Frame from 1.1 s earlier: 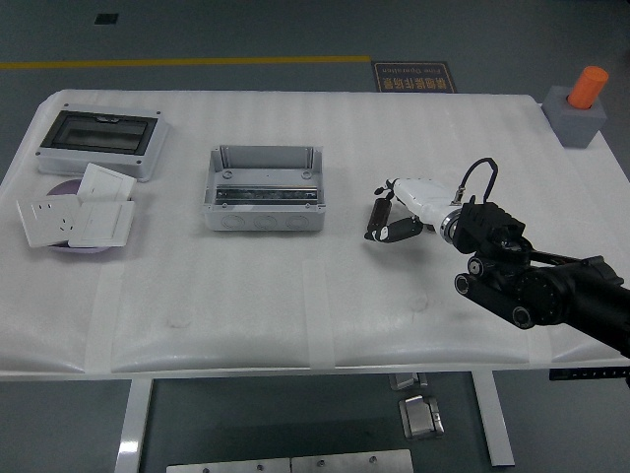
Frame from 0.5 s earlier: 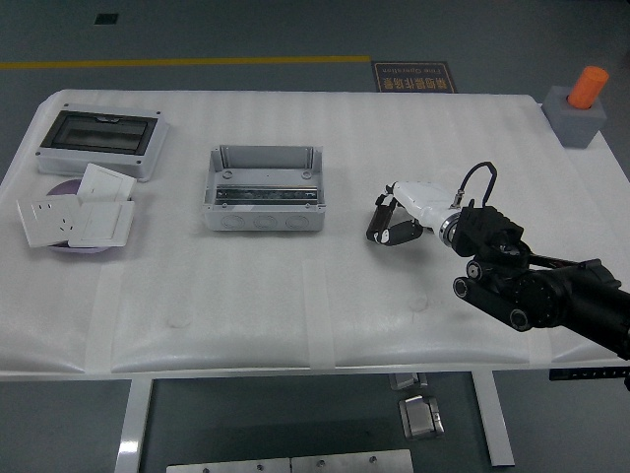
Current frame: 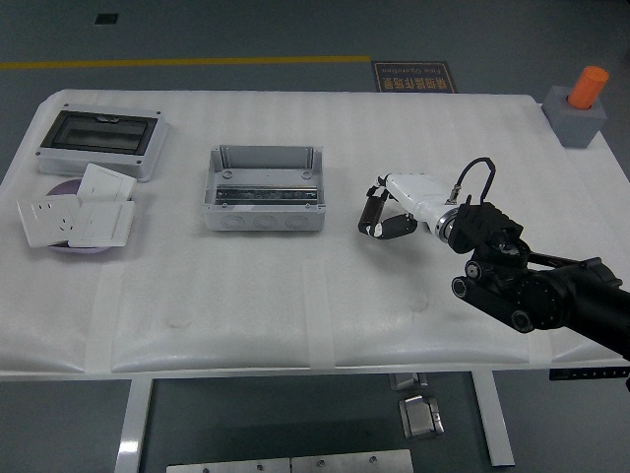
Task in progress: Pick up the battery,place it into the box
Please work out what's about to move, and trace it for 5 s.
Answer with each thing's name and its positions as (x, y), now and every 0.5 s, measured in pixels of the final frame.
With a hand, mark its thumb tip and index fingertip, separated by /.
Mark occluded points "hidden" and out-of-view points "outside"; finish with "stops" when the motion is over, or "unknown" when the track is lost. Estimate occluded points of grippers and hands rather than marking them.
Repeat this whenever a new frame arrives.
dark cylindrical battery: (371, 214) (322, 169) (291, 169) (296, 196) (299, 201) stops
dark cylindrical battery: hidden (433, 214) hidden hidden (433, 214) (433, 214) (433, 214) (433, 214) (433, 214) (431, 213) (416, 201)
white robot hand: (364, 230)/(368, 195) (315, 188)/(319, 147) (283, 187)/(288, 147) (274, 190)/(290, 130) (338, 208)/(350, 143) (409, 230)/(416, 169) (428, 234)/(435, 181) (427, 236)/(434, 187) (428, 236)/(432, 191) (434, 229)/(432, 195) (419, 219)/(417, 182)

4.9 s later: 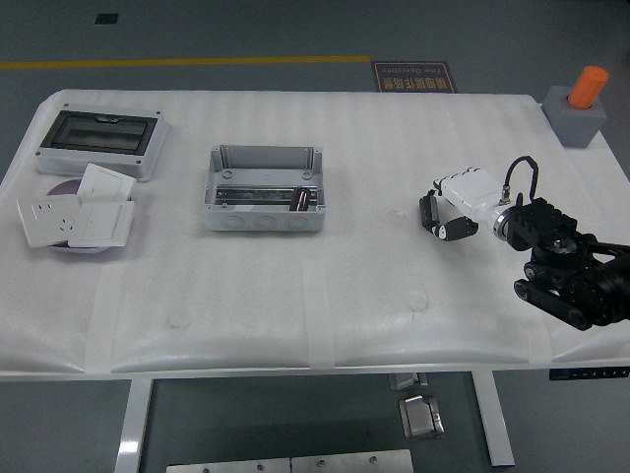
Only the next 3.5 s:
dark cylindrical battery: (428, 212) (368, 160) (314, 162) (297, 170) (273, 193) (262, 204) stops
white robot hand: (431, 229)/(429, 193) (370, 180)/(370, 140) (314, 184)/(318, 142) (297, 191)/(302, 150) (283, 194)/(297, 135) (308, 175)/(332, 104) (381, 155)/(414, 89) (420, 164)/(456, 110)

